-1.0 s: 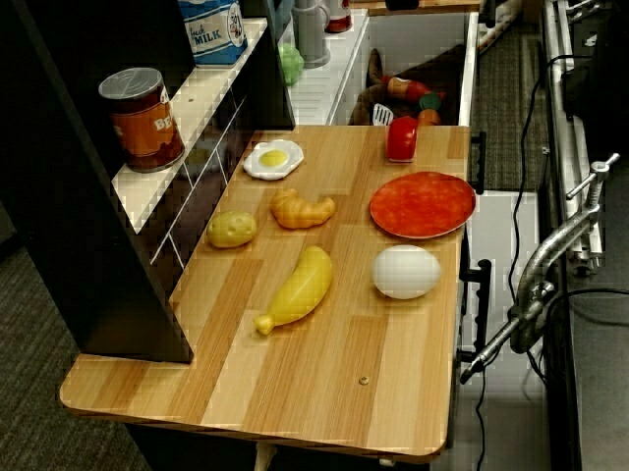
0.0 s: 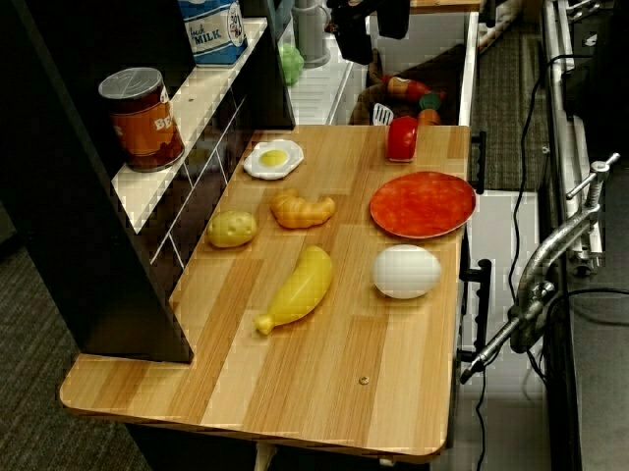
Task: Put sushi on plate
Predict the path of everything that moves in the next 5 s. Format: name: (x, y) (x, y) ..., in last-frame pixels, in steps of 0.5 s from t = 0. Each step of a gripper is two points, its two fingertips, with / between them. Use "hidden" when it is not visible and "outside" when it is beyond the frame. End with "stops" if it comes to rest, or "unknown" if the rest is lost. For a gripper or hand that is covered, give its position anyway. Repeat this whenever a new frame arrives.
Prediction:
red sushi piece: (402, 138) (402, 138) (402, 138) (402, 138) (402, 138) (402, 138) (402, 138) (400, 137) (390, 128) (380, 119) (370, 111)
black robot gripper: (361, 62)/(394, 36) (374, 76)/(422, 55) (388, 90)/(444, 71) (406, 104)/(458, 85) (424, 119)/(473, 98) (407, 107)/(458, 88) (390, 102)/(443, 85) (375, 108)/(427, 93) (367, 115)/(415, 99) (360, 123)/(404, 105) (352, 131)/(392, 111)

